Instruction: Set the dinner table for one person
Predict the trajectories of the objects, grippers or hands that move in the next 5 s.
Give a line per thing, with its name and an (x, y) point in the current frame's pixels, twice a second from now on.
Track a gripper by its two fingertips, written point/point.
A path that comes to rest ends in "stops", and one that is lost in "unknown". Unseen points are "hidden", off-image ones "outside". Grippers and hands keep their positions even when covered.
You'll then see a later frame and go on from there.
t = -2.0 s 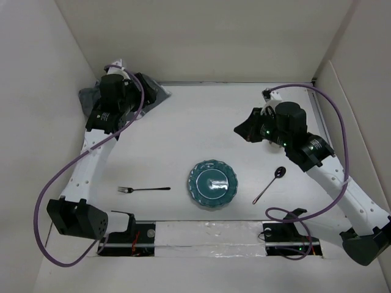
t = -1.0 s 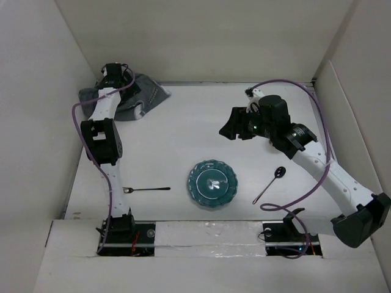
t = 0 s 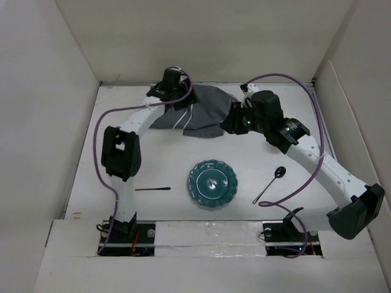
grey striped cloth placemat: (190, 110) (189, 110) (189, 110) (189, 110) (188, 111) (183, 111) (174, 118) (172, 111) (173, 79) (181, 91) (186, 96)
robot's left gripper: (188, 105)/(198, 101) (148, 102)/(153, 98) (147, 103)/(155, 96) (145, 113)/(152, 107) (147, 111)/(148, 111) (145, 99)/(146, 98) (141, 102)/(142, 101) (140, 98)/(141, 98) (109, 51)/(110, 50) (117, 56)/(118, 55) (119, 54)/(120, 53)
robot's right gripper: (220, 125)/(223, 125) (220, 128)/(220, 128) (220, 137)/(220, 137) (219, 140)/(219, 140) (222, 138)/(224, 138) (215, 119)/(225, 121) (210, 111)/(222, 116) (209, 117)/(209, 117) (230, 64)/(230, 64) (230, 72)/(230, 72) (235, 73)/(235, 73)

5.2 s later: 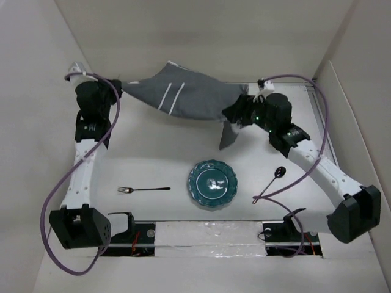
grey striped cloth placemat: (188, 98) (197, 131) (197, 131) (197, 131) (198, 128) (196, 110) (191, 93) (193, 83) (194, 91) (195, 114) (196, 118)
robot's left gripper: (119, 82)/(119, 81) (134, 127)/(135, 126) (135, 122)/(136, 121) (136, 124)/(137, 123) (135, 116)/(136, 115) (121, 78)/(122, 77) (112, 53)/(113, 52) (120, 38)/(121, 37) (136, 107)/(137, 106) (146, 137)/(147, 136) (144, 145)/(149, 140)
robot's right gripper: (224, 110)/(236, 110) (233, 121)/(238, 123) (233, 135)/(239, 137) (230, 135)/(235, 137) (231, 126)/(231, 126) (260, 86)/(260, 86) (277, 44)/(277, 44) (262, 32)/(262, 32) (258, 93)/(258, 93) (253, 129)/(253, 129) (258, 144)/(261, 146)

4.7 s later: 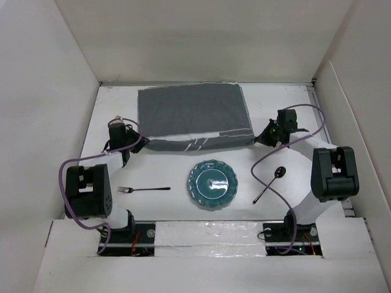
grey striped cloth placemat: (195, 117) (196, 119) (197, 121) (196, 124) stops
teal scalloped plate: (213, 183) (213, 183) (213, 183) (213, 183) (213, 183) (211, 184) (208, 184) (206, 156) (196, 121) (192, 118) (191, 125)
robot's left gripper: (147, 140)/(148, 139) (134, 143)/(140, 137) (158, 138)/(162, 135) (161, 158)/(163, 157) (155, 143)/(158, 142) (158, 127)/(165, 124) (169, 126)/(175, 125) (166, 101)/(167, 101) (157, 117)/(160, 116) (160, 119)/(163, 118) (161, 122)/(164, 121)
robot's right gripper: (256, 139)/(256, 139) (260, 141)/(265, 145) (245, 134)/(247, 136) (246, 156)/(246, 156) (236, 154)/(243, 157) (227, 178)/(234, 181) (226, 185)/(226, 185) (227, 165)/(227, 165) (209, 118)/(209, 118) (205, 124)/(205, 124) (206, 122)/(212, 128)

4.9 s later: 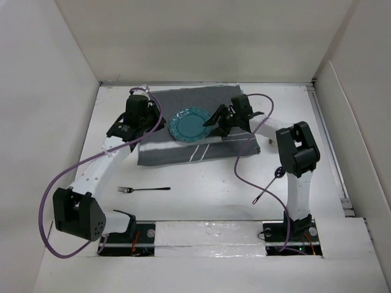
cream metal cup: (279, 136) (279, 136) (279, 136) (272, 114) (250, 92) (235, 91) (231, 96) hidden hidden (230, 97) (230, 97)
robot's left gripper: (161, 122)/(165, 121) (161, 120)/(165, 119) (165, 123)/(168, 122) (165, 124)/(168, 123) (165, 130)/(169, 129) (166, 132)/(170, 131) (167, 130)/(170, 129) (164, 108)/(165, 107) (118, 96)/(123, 92) (112, 106)/(117, 102) (115, 114)/(122, 109)
robot's right gripper: (204, 125)/(210, 132) (262, 107)/(262, 107) (287, 135)/(292, 140) (287, 135)/(287, 135) (251, 86)/(251, 86) (243, 93)/(243, 93) (237, 97)/(242, 99) (247, 68)/(247, 68) (176, 157)/(177, 156) (141, 191)/(147, 183) (139, 189)/(145, 181)

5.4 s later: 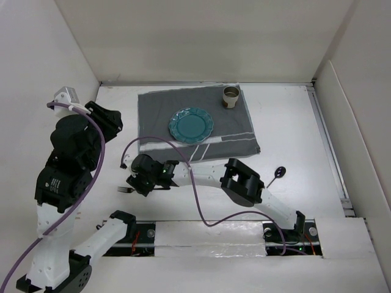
dark metal fork: (144, 189) (148, 188) (156, 163) (165, 125) (164, 130) (161, 132) stops
dark metal spoon: (270, 184) (270, 184) (270, 184) (270, 184) (270, 184) (270, 184) (270, 184) (270, 184) (269, 183) (268, 177) (260, 151)
robot's left gripper: (112, 116)/(119, 111) (110, 118)/(118, 114) (112, 117)/(115, 116) (135, 125)/(136, 125) (142, 126)/(143, 125) (148, 131)/(149, 131) (154, 129)/(155, 129) (163, 132)/(164, 132) (161, 131)/(162, 130) (157, 130)/(158, 130) (155, 132)/(156, 131)
robot's right gripper: (139, 192)/(143, 185) (144, 185)/(144, 185) (150, 167)/(150, 167) (168, 116)/(168, 116) (163, 126)/(163, 126) (160, 131)/(161, 132) (177, 122)/(177, 122) (259, 174)/(265, 180) (268, 178)/(274, 187) (272, 178)/(272, 178) (270, 137)/(270, 137)

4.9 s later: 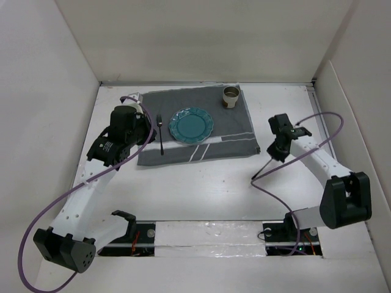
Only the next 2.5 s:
dark metal spoon: (269, 162) (228, 116) (226, 127) (224, 126) (219, 126) (219, 126)
robot's left gripper: (155, 132)/(156, 131) (158, 132)/(159, 132) (160, 126)/(162, 126) (163, 126)/(164, 125) (163, 126)/(165, 125) (157, 91)/(162, 89)
robot's right gripper: (274, 157)/(274, 157) (230, 105)/(230, 105) (227, 118)/(227, 118) (225, 120)/(225, 120) (215, 121)/(223, 120) (249, 89)/(249, 89)

